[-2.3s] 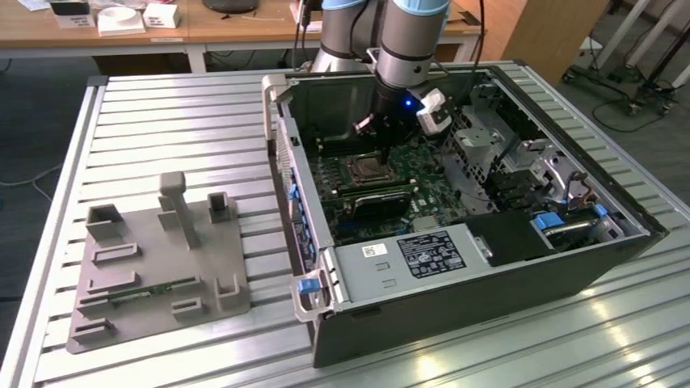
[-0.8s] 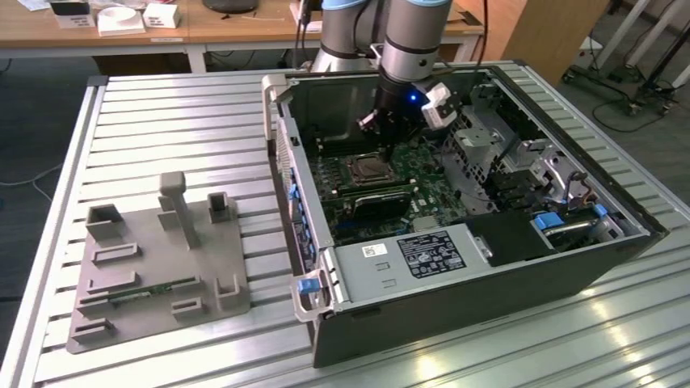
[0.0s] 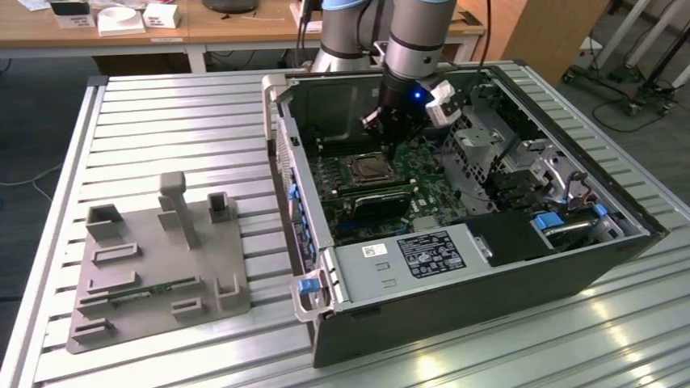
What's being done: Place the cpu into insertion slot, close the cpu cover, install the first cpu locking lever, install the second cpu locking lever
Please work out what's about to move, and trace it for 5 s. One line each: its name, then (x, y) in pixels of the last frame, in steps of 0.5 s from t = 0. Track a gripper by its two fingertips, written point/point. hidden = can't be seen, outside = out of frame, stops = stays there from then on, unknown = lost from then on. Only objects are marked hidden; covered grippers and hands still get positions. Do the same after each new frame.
gripper: (388, 156)/(388, 156) (390, 156)/(390, 156) (393, 162)/(393, 162) (396, 167)/(395, 167) (395, 168)/(395, 168) (389, 170)/(389, 170) (382, 172)/(382, 172) (374, 174)/(374, 174) (368, 178)/(368, 178) (363, 181)/(363, 181) (361, 181)/(361, 181)

